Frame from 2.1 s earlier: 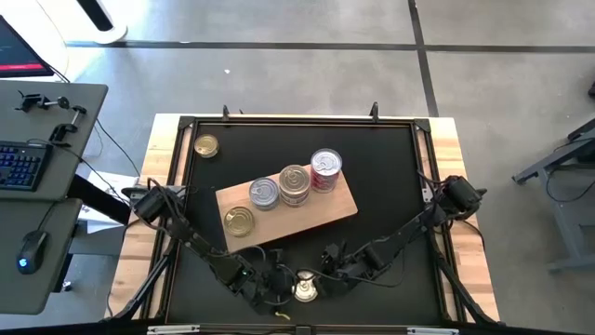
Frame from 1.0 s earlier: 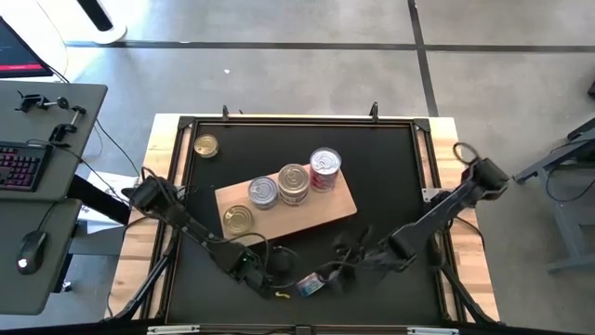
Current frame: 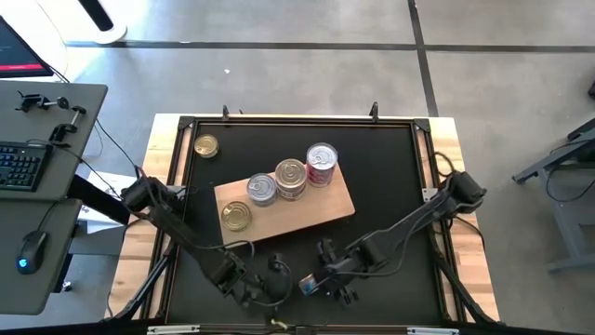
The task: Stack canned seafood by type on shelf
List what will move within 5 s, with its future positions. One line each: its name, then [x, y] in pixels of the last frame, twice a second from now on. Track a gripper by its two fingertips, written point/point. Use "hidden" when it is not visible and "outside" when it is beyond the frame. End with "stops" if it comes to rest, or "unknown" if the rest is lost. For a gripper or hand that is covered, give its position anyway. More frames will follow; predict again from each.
teal-labelled can: [311, 284] [309, 286] [307, 287] [299, 281] [288, 274] [286, 168] stops
left gripper: [290, 272]/[282, 304] [273, 312]/[261, 328] outside outside [192, 293]/[189, 295] [196, 286]/[194, 288] stops
right gripper: [307, 273]/[317, 295] [304, 274]/[315, 297] [303, 276]/[314, 298] [294, 270]/[305, 293] [284, 262]/[294, 288] [282, 159]/[287, 185] stops

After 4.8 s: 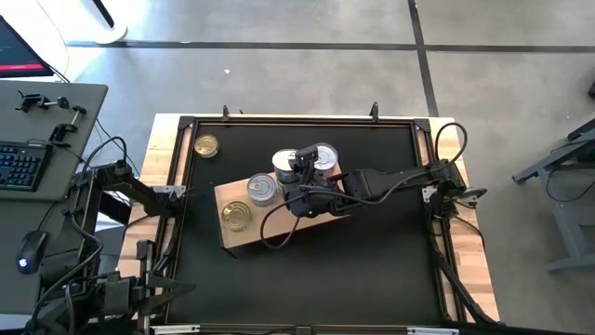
small gold can: [236, 216] [236, 216] [236, 216] [236, 216] [236, 216] [236, 216] [236, 213] [236, 209] [235, 205] stops
left gripper: [196, 286]/[194, 288] [196, 286]/[194, 288] [196, 286]/[194, 288] [197, 284]/[195, 286] [223, 255]/[221, 257] [246, 237]/[244, 240] [250, 231]/[248, 235] [246, 226]/[244, 229] [242, 221]/[240, 224] [237, 202]/[236, 206] [230, 173]/[234, 179]
right gripper: [284, 155]/[287, 182] [283, 156]/[286, 185] [292, 162]/[289, 196] [301, 179]/[295, 209] [314, 204]/[309, 230] [333, 231]/[332, 257] [343, 245]/[343, 272] [343, 251]/[343, 277] [342, 256]/[342, 282] [342, 243]/[343, 266] [341, 218]/[344, 237]

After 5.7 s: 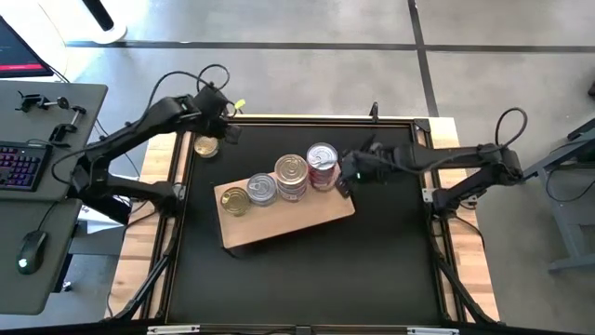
small gold can: [206, 146] [206, 146] [206, 146] [206, 146] [209, 145] [224, 140] [242, 140] [260, 140] [271, 139] [277, 138] [284, 136]
left gripper: [221, 133]/[230, 142] [213, 135]/[224, 148] [205, 137]/[218, 154] [203, 136]/[215, 153] [205, 135]/[216, 154] [220, 131]/[230, 151] [239, 131]/[248, 150] [258, 130]/[267, 149] [267, 128]/[276, 144] [270, 125]/[278, 137] [273, 121]/[280, 129]
right gripper: [340, 182]/[345, 195] [340, 175]/[345, 185] [340, 167]/[346, 174] [342, 168]/[348, 174] [349, 167]/[354, 173] [360, 161]/[365, 167] [359, 159]/[365, 165] [359, 157]/[364, 163] stops

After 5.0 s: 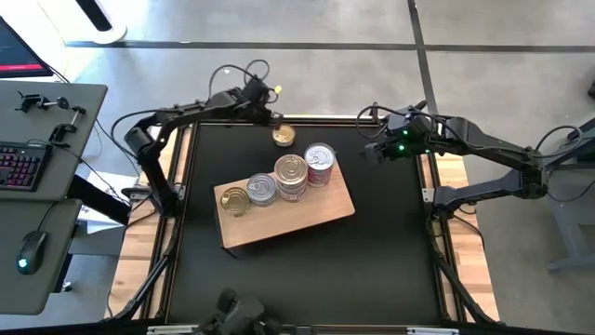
small gold can: [284, 136] [284, 136] [301, 146] [303, 147] [304, 147] [304, 147] [304, 147] [300, 146] [299, 145] [297, 144] [311, 140]
left gripper: [273, 121]/[280, 129] [282, 137]/[285, 140] [299, 146]/[302, 150] [303, 141]/[306, 145] [274, 121]/[277, 125] [248, 128]/[250, 132] [255, 137]/[257, 141] [264, 141]/[265, 144] [266, 143]/[267, 145] stops
right gripper: [358, 153]/[363, 158] [358, 149]/[362, 154] [358, 149]/[362, 154] [358, 145]/[362, 152] [352, 142]/[361, 159] [325, 128]/[333, 148] [308, 134]/[317, 154] [300, 136]/[309, 155] [298, 135]/[307, 155] [297, 134]/[306, 154] [308, 130]/[317, 150]

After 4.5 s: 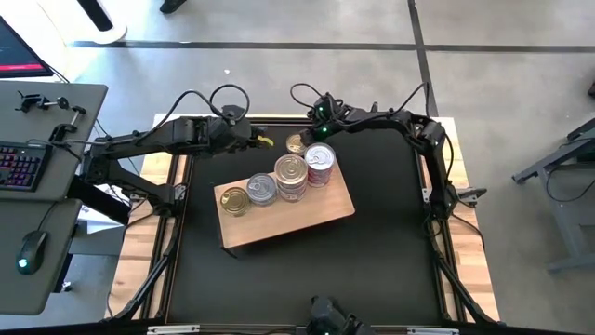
small gold can: [297, 144] [311, 140] [337, 162] [363, 185] [379, 208] [382, 233] [381, 252] [372, 261] [364, 270] [355, 274] [347, 278]
left gripper: [266, 144]/[267, 147] [267, 145]/[268, 148] [267, 134]/[267, 137] [267, 124]/[267, 126] [279, 148]/[279, 151] [308, 226]/[308, 229] [319, 278]/[317, 281] [299, 290]/[298, 293] [285, 301]/[283, 303] [295, 301]/[292, 306] [304, 302]/[300, 310]
right gripper: [297, 134]/[306, 154] [308, 130]/[317, 150] [331, 154]/[344, 169] [354, 177]/[371, 189] [370, 200]/[387, 213] [376, 223]/[384, 243] [376, 241]/[380, 264] [366, 251]/[373, 273] [357, 259]/[366, 281] [350, 263]/[359, 285] [344, 267]/[352, 289]

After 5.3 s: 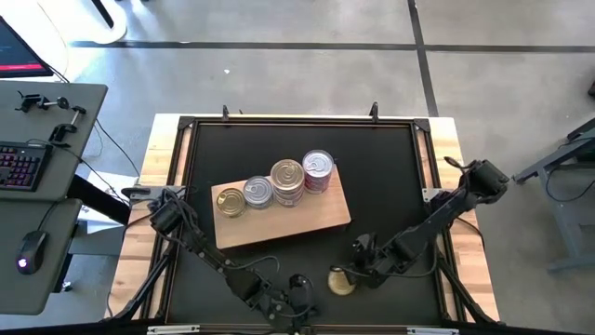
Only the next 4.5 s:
small gold can: [342, 281] [334, 286] [328, 289] [326, 289] [323, 290] [322, 290] [324, 288] [325, 290] stops
left gripper: [310, 302]/[305, 312] [316, 294]/[313, 302] [323, 287]/[320, 294] [322, 288]/[320, 295] [317, 290]/[314, 298] [317, 290]/[314, 297] [317, 289]/[314, 296] [305, 290]/[303, 297] [286, 287]/[284, 291] [269, 246]/[268, 249]
right gripper: [339, 269]/[348, 291] [338, 275]/[344, 296] [335, 280]/[339, 300] [330, 279]/[334, 301] [326, 279]/[330, 301] [324, 278]/[328, 300] [324, 277]/[328, 299] [324, 279]/[329, 301] [322, 282]/[331, 303] [320, 284]/[330, 303]

